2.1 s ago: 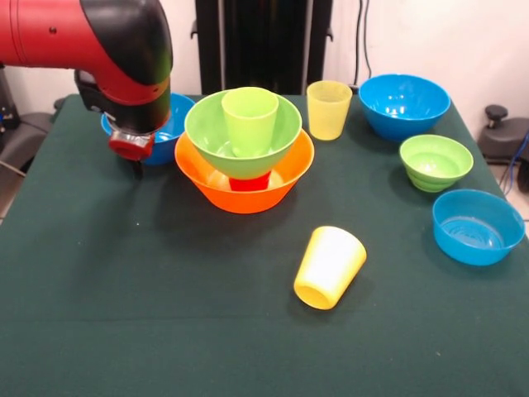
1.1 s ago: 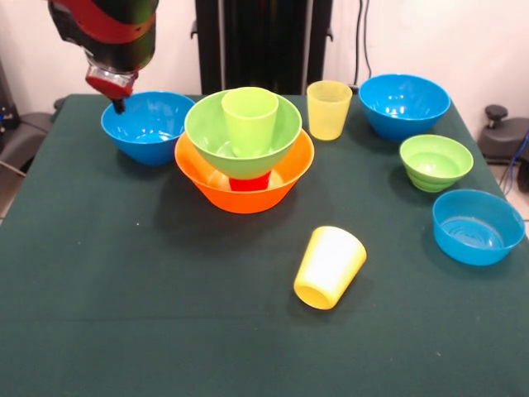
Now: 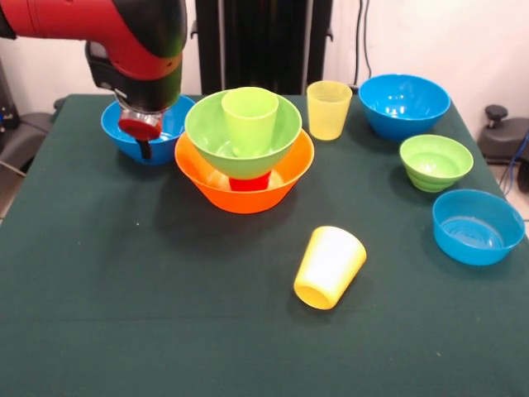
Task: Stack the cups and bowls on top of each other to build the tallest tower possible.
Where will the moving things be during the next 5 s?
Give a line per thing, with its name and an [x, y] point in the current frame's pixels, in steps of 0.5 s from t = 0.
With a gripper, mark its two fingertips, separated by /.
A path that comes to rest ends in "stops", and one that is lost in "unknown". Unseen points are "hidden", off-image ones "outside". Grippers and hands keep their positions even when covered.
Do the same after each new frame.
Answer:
gripper: [161, 128]/[153, 150] [162, 131]/[155, 153] [160, 133]/[154, 155] [161, 148]/[154, 169] [169, 152]/[162, 172] [172, 148]/[165, 169] [166, 143]/[158, 163] [163, 140]/[154, 161] [163, 138]/[154, 158] [158, 135]/[148, 156] [158, 134]/[148, 154]

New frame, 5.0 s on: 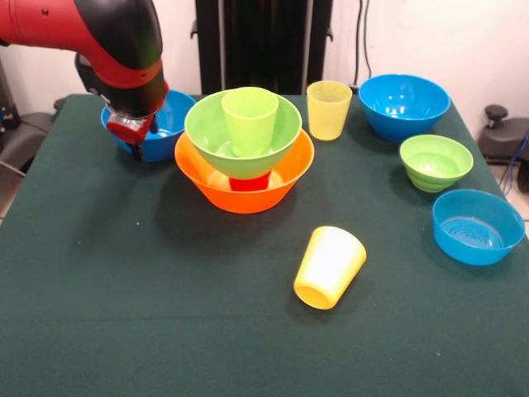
blue bowl: [149, 124] [149, 124] [149, 123] [150, 122] [152, 120] [157, 109] [161, 88] [160, 71] [157, 57] [173, 40] [198, 23]
gripper: [158, 134]/[148, 154] [158, 134]/[147, 154] [156, 149]/[145, 168] [151, 154]/[150, 154] [150, 153]/[149, 153] [146, 144]/[146, 144] [146, 115]/[146, 115] [141, 99]/[141, 99] [131, 93]/[131, 93] [140, 77]/[140, 77] [163, 59]/[163, 59]

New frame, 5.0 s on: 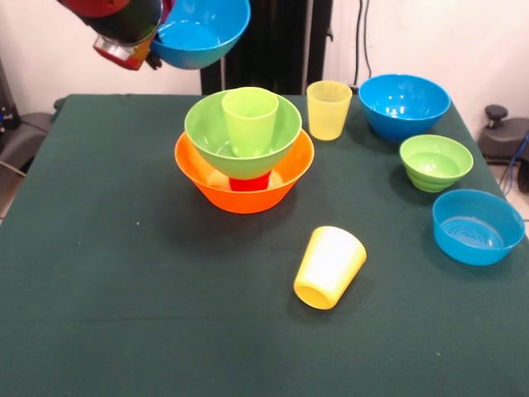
blue bowl: [198, 23] [208, 24] [215, 53] [232, 77] [249, 65] [250, 43] [249, 44] [251, 53] [252, 70] [253, 74] [254, 74]
gripper: [164, 59]/[164, 59] [179, 53]/[179, 53] [178, 87]/[178, 87] [192, 117]/[192, 117] [210, 96]/[210, 96] [211, 76]/[211, 76] [211, 76]/[211, 76] [213, 87]/[213, 87] [214, 104]/[214, 104] [218, 110]/[218, 110] [221, 109]/[221, 109]

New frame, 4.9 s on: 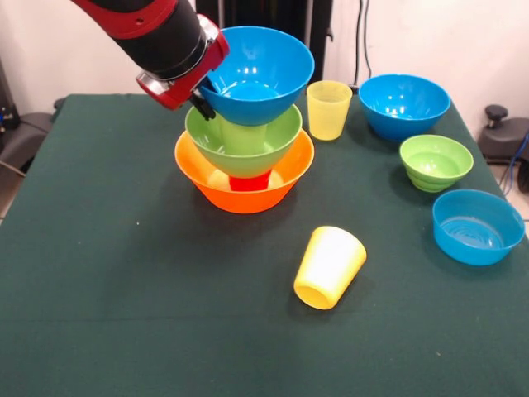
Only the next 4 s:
gripper: [220, 110]/[220, 110] [221, 109]/[221, 109] [222, 109]/[222, 109] [222, 109]/[222, 109] [222, 109]/[222, 109] [225, 106]/[220, 112] [235, 97]/[214, 121] [235, 97]/[214, 120] [243, 75]/[223, 100]

